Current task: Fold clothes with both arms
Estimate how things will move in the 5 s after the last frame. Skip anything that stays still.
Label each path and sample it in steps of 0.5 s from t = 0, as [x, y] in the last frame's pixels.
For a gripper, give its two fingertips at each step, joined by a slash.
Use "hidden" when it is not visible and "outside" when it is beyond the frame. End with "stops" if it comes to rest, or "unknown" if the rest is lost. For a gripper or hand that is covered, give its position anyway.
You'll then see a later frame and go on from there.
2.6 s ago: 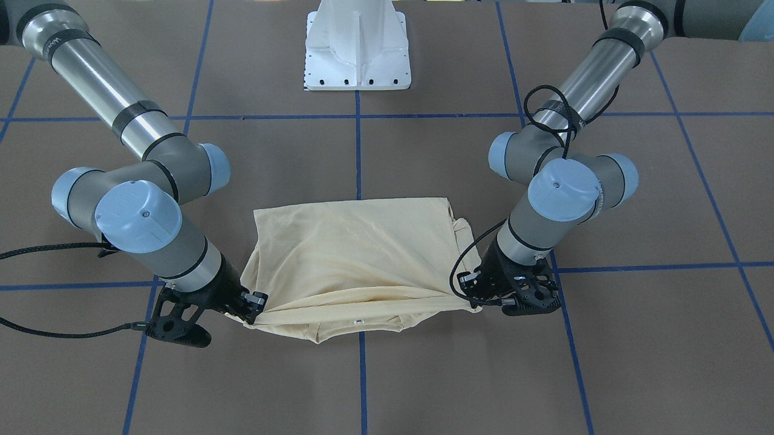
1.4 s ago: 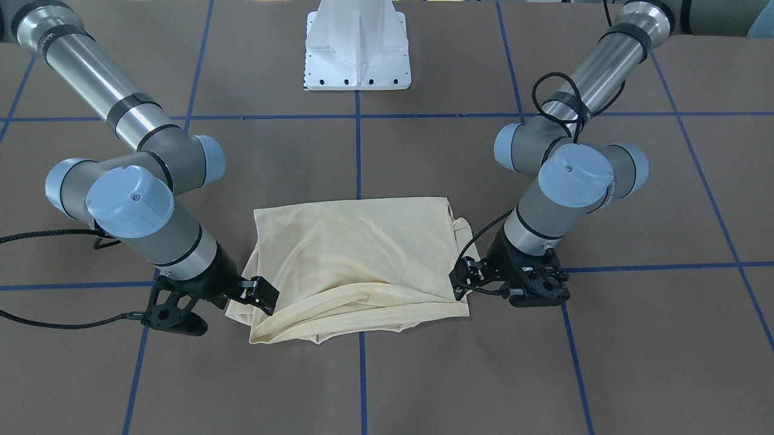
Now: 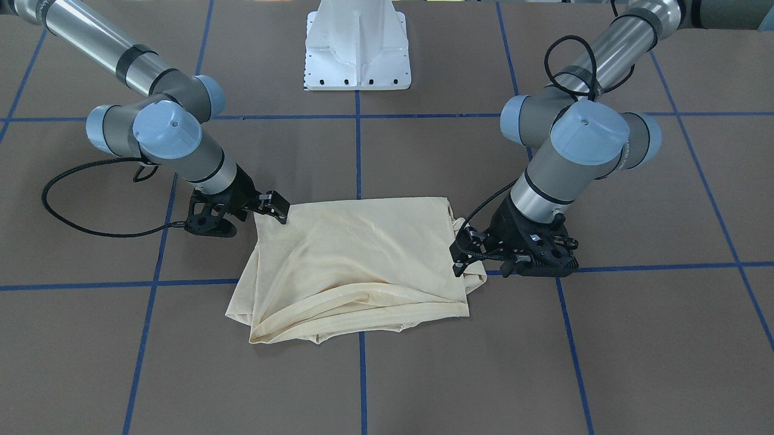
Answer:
cream cloth garment: [354, 267] [353, 267] [351, 266] [333, 242] [307, 208] [291, 186] [289, 181] stops
robot's left gripper: [501, 274]/[457, 273] [501, 274]/[457, 273] [501, 274]/[458, 273] [501, 274]/[457, 272] [505, 273]/[461, 272] [510, 271]/[467, 270] [481, 227]/[441, 223] [420, 166]/[384, 164] [395, 145]/[362, 144] [398, 156]/[365, 156] [405, 171]/[373, 173]
robot's right gripper: [283, 221]/[247, 219] [279, 220]/[260, 219] [262, 220]/[261, 219] [232, 190]/[231, 190] [235, 133]/[234, 133] [252, 92]/[251, 92] [265, 114]/[243, 111] [270, 143]/[237, 141] [273, 151]/[238, 153] stops

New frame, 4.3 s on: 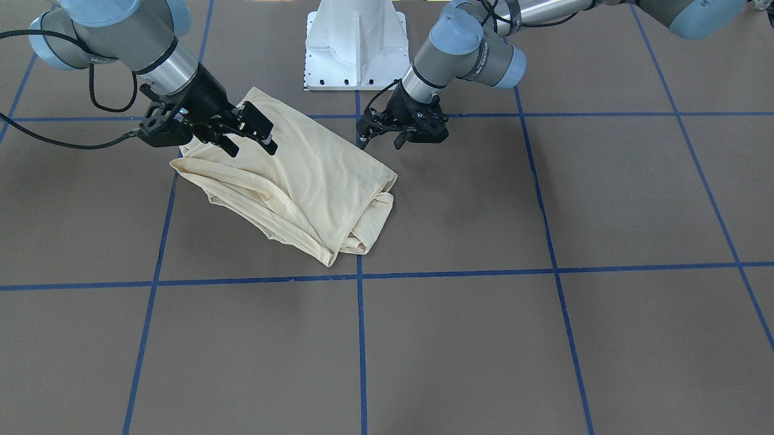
cream cloth garment: [288, 180] [288, 180] [288, 180] [288, 180] [288, 180] [288, 180] [299, 186] [318, 198] [331, 219] [338, 233] [341, 242]
robot's left gripper: [394, 148]/[361, 148] [404, 166]/[371, 167] [402, 176]/[372, 177] [397, 177]/[369, 179] [397, 179]/[371, 181] [390, 179]/[373, 180] [381, 179]/[379, 180] [404, 218]/[403, 219] [408, 269]/[406, 270] [397, 306]/[396, 307] [410, 321]/[396, 323]
robot's right gripper: [274, 152]/[238, 154] [273, 155]/[237, 157] [272, 155]/[237, 157] [272, 156]/[236, 158] [271, 157]/[236, 158] [271, 157]/[236, 158] [269, 158]/[234, 159] [267, 161]/[231, 162] [263, 170]/[228, 169] [261, 172]/[226, 171] [259, 176]/[224, 175]

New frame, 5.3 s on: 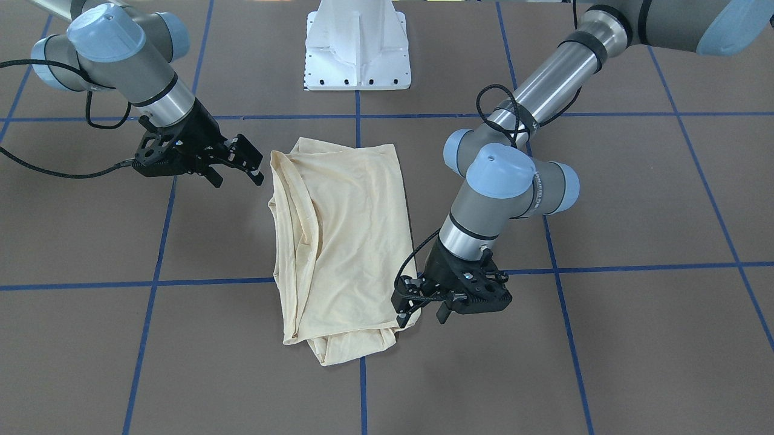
robot's left gripper: [436, 321]/[403, 324] [468, 281]/[428, 281] [478, 266]/[437, 264] [478, 265]/[438, 264] [478, 265]/[438, 264] [480, 266]/[440, 264] [479, 266]/[440, 264] [478, 265]/[438, 264] [475, 265]/[435, 264] stops
robot's right gripper: [261, 183]/[223, 186] [289, 203]/[246, 210] [315, 218]/[273, 229] [323, 219]/[284, 230] [321, 223]/[300, 229] [323, 228]/[311, 232] [319, 229]/[310, 232] [313, 231]/[313, 231] [287, 234]/[287, 234] [256, 223]/[255, 223] [271, 216]/[249, 221]

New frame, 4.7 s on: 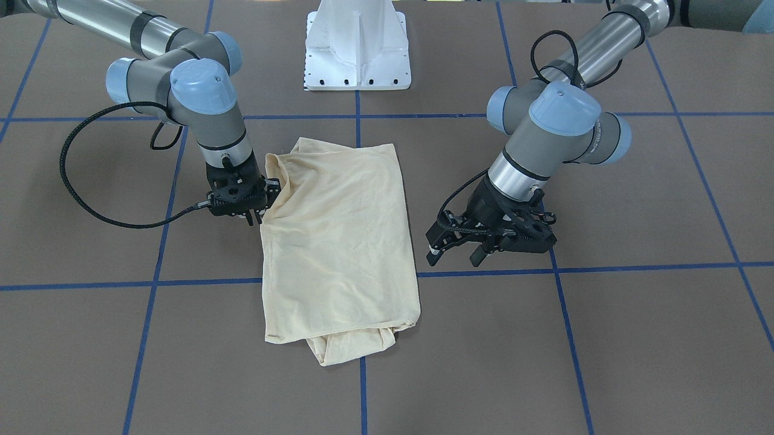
cream cloth garment: [339, 249] [339, 249] [339, 249] [335, 246] [330, 243] [325, 240] [321, 237] stops
robot's left gripper: [471, 264]/[431, 262] [470, 264]/[430, 262] [470, 264]/[430, 262] [467, 262]/[427, 260] [465, 261]/[425, 259] [461, 260]/[423, 259] [460, 260]/[422, 259] [459, 261]/[421, 259] [415, 206]/[379, 204] [388, 147]/[358, 148] [381, 143]/[354, 148]
robot's right gripper: [259, 221]/[253, 223] [283, 207]/[248, 215] [295, 176]/[254, 186] [294, 169]/[265, 175] [277, 169]/[266, 171] [247, 164]/[247, 164] [243, 147]/[231, 149] [241, 137]/[226, 139] [273, 133]/[236, 141] [292, 130]/[250, 138] [295, 131]/[253, 139]

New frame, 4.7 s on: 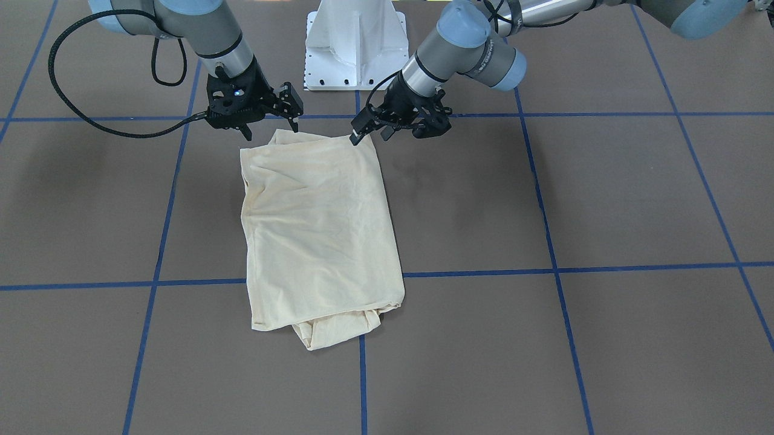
robot's left gripper: [381, 140]/[353, 143] [380, 143]/[353, 148] [372, 142]/[346, 148] [370, 144]/[345, 150] [362, 147]/[348, 151] [353, 146]/[352, 147] [351, 143]/[350, 143] stops
robot's right gripper: [295, 130]/[253, 138] [296, 130]/[253, 138] [294, 129]/[251, 137] [292, 129]/[250, 137] [292, 129]/[250, 137] [290, 130]/[248, 137] [292, 134]/[253, 131] [293, 148]/[258, 138] [292, 152]/[257, 141] [290, 155]/[256, 143] [288, 158]/[254, 146]

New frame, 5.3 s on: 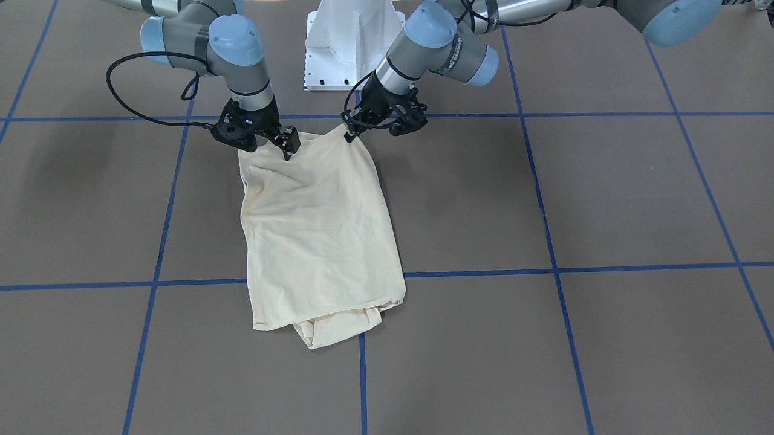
cream cloth garment: [319, 236] [318, 234] [318, 228] [319, 219] [319, 210] [319, 212] [320, 221] [323, 245] [326, 251] [330, 254] [334, 256]
robot's left gripper: [348, 141]/[347, 141] [348, 141]/[348, 141] [349, 142]/[348, 142] [351, 139]/[350, 139] [357, 116]/[356, 116] [355, 108]/[354, 108] [369, 148]/[368, 148] [378, 218]/[377, 218] [389, 249]/[388, 249] [396, 252]/[382, 255] [449, 254]/[414, 262]
robot's right gripper: [287, 158]/[255, 147] [283, 158]/[259, 150] [273, 154]/[272, 154] [278, 145]/[277, 144] [279, 129]/[277, 128] [280, 129]/[278, 128] [280, 168]/[278, 167] [283, 222]/[281, 221] [300, 270]/[298, 270] [307, 280]/[304, 279] [317, 264]/[283, 259]

